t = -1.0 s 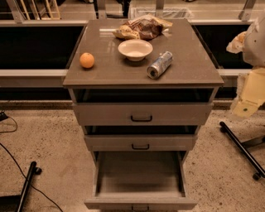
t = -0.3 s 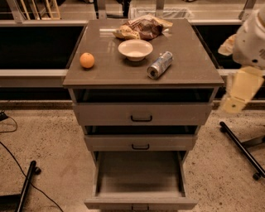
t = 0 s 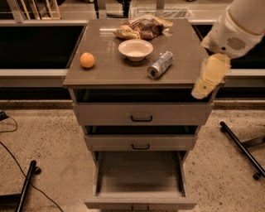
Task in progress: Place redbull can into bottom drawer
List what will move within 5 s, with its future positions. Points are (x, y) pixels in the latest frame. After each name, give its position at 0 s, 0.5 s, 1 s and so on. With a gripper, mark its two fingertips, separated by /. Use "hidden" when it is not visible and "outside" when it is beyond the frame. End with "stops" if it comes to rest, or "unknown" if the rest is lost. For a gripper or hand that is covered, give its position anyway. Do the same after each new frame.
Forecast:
blue and silver Red Bull can: (160, 65) (160, 65) (160, 65) (159, 65) (158, 67) (157, 68) (152, 67) (151, 77) (142, 100) (143, 116) (150, 131)
robot gripper with yellow fingers: (197, 96)/(202, 44) (166, 71)/(173, 36) (146, 63)/(168, 41) (137, 63)/(172, 51) (140, 66)/(168, 56) (143, 69)/(164, 61) (140, 68)/(152, 58) (140, 80)/(147, 68) (132, 108)/(137, 92) (138, 128)/(134, 109) (145, 143)/(141, 125)

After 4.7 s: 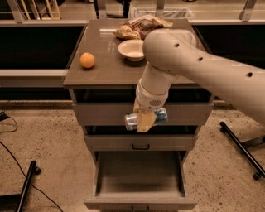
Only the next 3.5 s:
blue and silver Red Bull can: (146, 119) (152, 137) (156, 148) (161, 151) (160, 158) (157, 167) (154, 177) (149, 181)
robot gripper with yellow fingers: (141, 131)/(136, 112) (147, 149)/(143, 132) (150, 158)/(147, 142) (154, 160)/(152, 145) (154, 166)/(153, 151) (151, 174)/(152, 160) (149, 183)/(150, 169) (144, 186)/(146, 170)

